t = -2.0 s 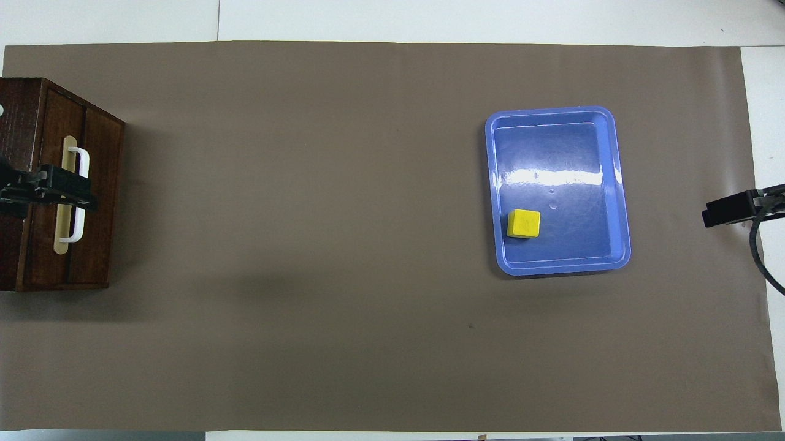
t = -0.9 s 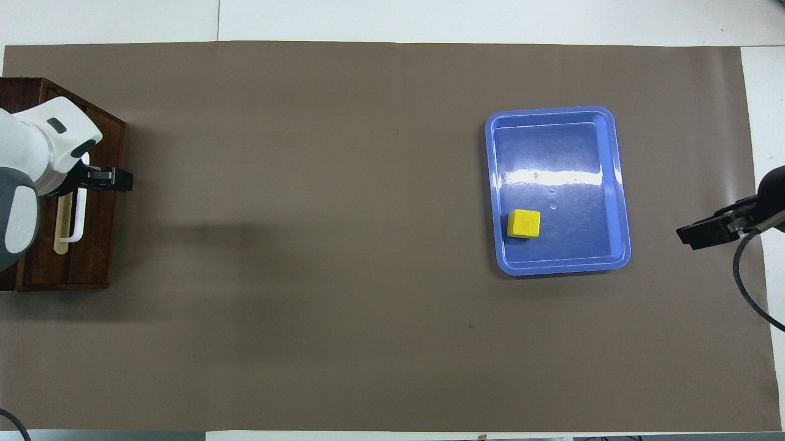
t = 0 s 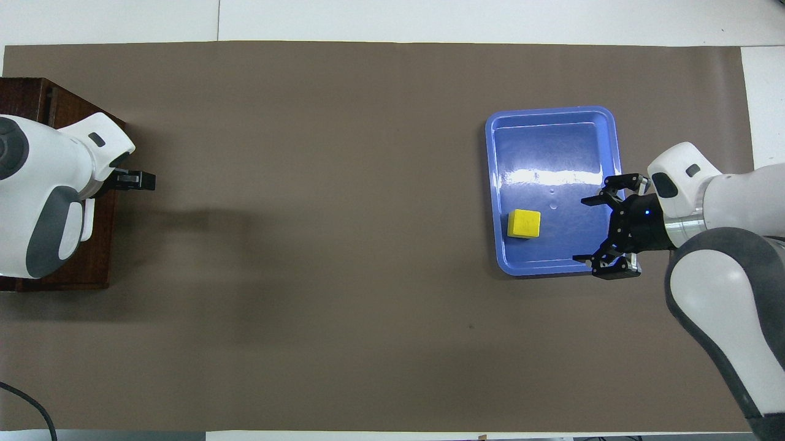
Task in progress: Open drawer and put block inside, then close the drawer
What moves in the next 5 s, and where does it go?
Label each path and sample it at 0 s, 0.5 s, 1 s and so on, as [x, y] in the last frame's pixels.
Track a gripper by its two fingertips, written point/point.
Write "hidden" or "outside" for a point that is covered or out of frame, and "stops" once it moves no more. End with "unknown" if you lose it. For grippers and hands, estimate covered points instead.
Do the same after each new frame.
yellow block: [524, 223] [524, 223] [524, 223] [524, 223] [524, 223] [524, 222] [512, 213] [464, 204] [391, 211] [350, 222] [338, 227]
wooden drawer with white handle: [51, 191] [88, 186] [90, 186] [90, 186] [90, 186] [92, 186] stops
robot's left gripper: [137, 182]/[82, 177] [211, 172]/[160, 175] [226, 172]/[175, 178] [183, 144]/[127, 156] [136, 150]/[80, 157] [173, 156]/[123, 165] [187, 156]/[137, 164] [170, 141]/[116, 155] [223, 125]/[191, 173] [255, 145]/[242, 200] [310, 175]/[302, 228]
robot's right gripper: [586, 204]/[578, 256] [543, 195]/[544, 242] [532, 202]/[533, 246] [531, 204]/[532, 247] [529, 202]/[531, 245] [524, 204]/[524, 240] [516, 200]/[516, 226] [471, 186]/[471, 215] [385, 199]/[382, 230] [347, 209]/[345, 241] [337, 213]/[336, 245]

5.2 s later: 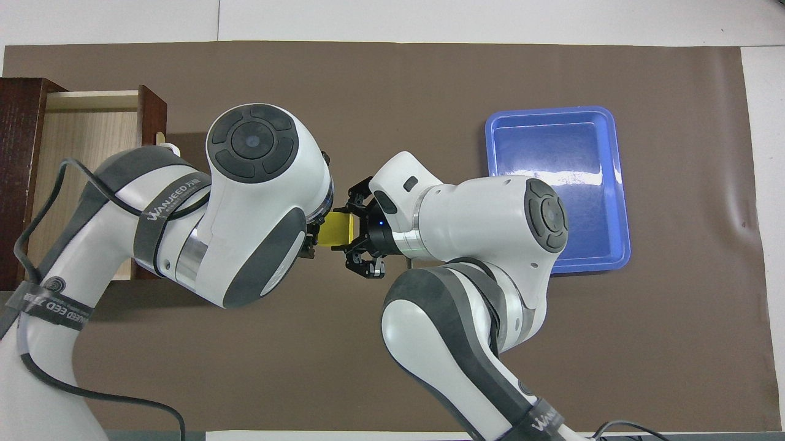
yellow block: [335, 228] [338, 225] [337, 224] [335, 225] [279, 209] [164, 187] [61, 184] [101, 191] [115, 193] [115, 194] hidden
wooden drawer with white handle: [97, 186] [97, 186] [97, 186] [97, 186] [97, 186] [97, 186] [97, 186] [97, 186] [97, 186] [97, 186] [77, 188]
robot's left gripper: [320, 183]/[312, 236] [324, 191]/[316, 244] [324, 203]/[316, 254] [322, 208]/[318, 240] [319, 207]/[317, 239] [135, 164]/[132, 200] [48, 166]/[46, 200] [91, 176]/[89, 205] [88, 157]/[81, 209] [164, 159]/[158, 211] [118, 165]/[113, 215]
robot's right gripper: [338, 212]/[336, 244] [338, 209]/[337, 241] [338, 206]/[336, 238] [337, 209]/[335, 241] [340, 193]/[335, 248] [344, 182]/[336, 239] [418, 148]/[398, 198] [547, 125]/[521, 171] [687, 158]/[640, 192] [765, 203]/[696, 208] [762, 206]/[693, 207]

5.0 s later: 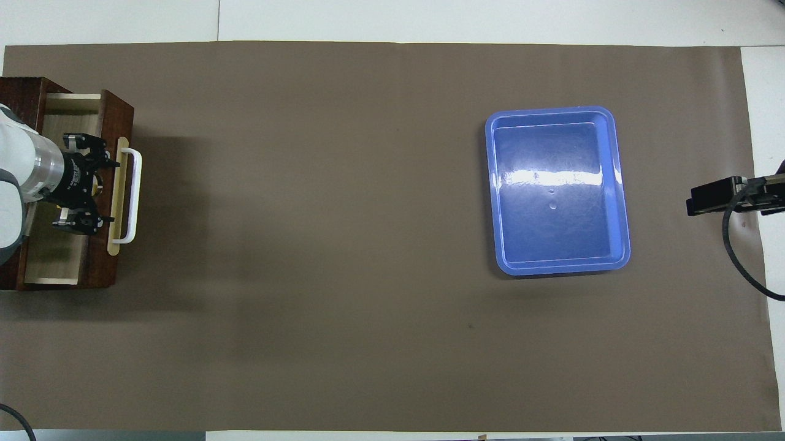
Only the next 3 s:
wooden drawer with white handle: [75, 189] [51, 191] stops
robot's left gripper: [111, 164]/[107, 215] [49, 167]/[40, 218] [80, 175]/[30, 215] [92, 207]/[29, 222] [80, 220]/[13, 228] [90, 215]/[23, 219] [91, 213]/[25, 217]

